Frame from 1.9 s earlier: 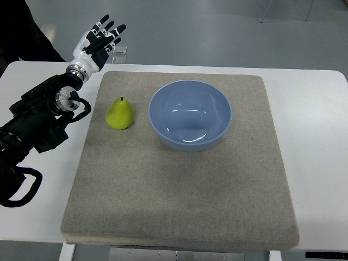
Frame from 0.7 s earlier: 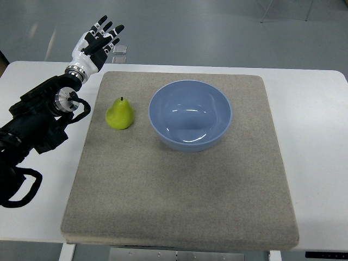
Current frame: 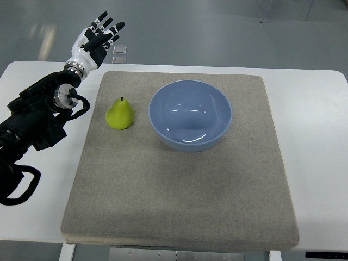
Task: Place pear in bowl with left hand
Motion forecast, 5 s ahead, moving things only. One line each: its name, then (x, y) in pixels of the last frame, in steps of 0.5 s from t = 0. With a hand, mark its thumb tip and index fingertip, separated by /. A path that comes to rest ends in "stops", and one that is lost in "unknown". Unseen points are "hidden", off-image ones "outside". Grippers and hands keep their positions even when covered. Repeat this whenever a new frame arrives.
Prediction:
black and white robot hand: (124, 23)/(107, 13) (128, 25)/(112, 7) (130, 43)/(122, 14) (129, 68)/(134, 26) (121, 91)/(141, 52) (117, 106)/(145, 71) (115, 122)/(146, 93) (116, 132)/(148, 105) (118, 132)/(149, 105) (118, 131)/(149, 105) (120, 131)/(143, 114)

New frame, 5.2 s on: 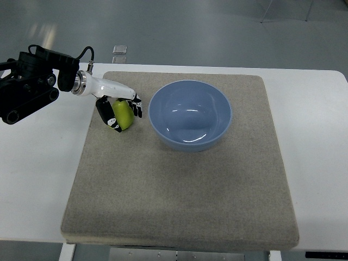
green pear: (120, 115) (116, 113) (110, 117) (111, 117) (111, 117) (111, 117) (111, 117) (111, 117) (115, 112) (130, 90) (156, 76)
black and white robot hand: (121, 132)/(141, 117) (124, 125)/(135, 114) (125, 123)/(147, 107) (114, 133)/(148, 108) (113, 128)/(148, 106) (104, 127)/(141, 106) (102, 128)/(137, 108) (100, 129)/(133, 111) (105, 124)/(131, 109) (119, 104)/(147, 87) (145, 91)/(174, 72)

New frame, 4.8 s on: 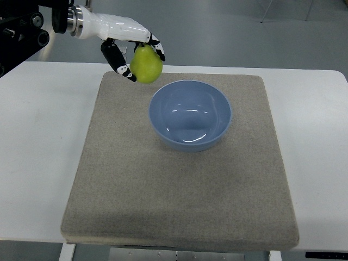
green pear: (146, 65) (172, 93) (187, 113) (188, 121) (188, 126) stops
black and white robot hand: (135, 81)/(164, 60) (161, 107)/(190, 90) (176, 124)/(207, 107) (176, 127)/(211, 107) (178, 127)/(217, 102) (177, 91)/(206, 53) (156, 32)/(153, 0) (132, 19)/(108, 3) (133, 43)/(113, 16) (134, 47)/(117, 21) (134, 46)/(117, 19)

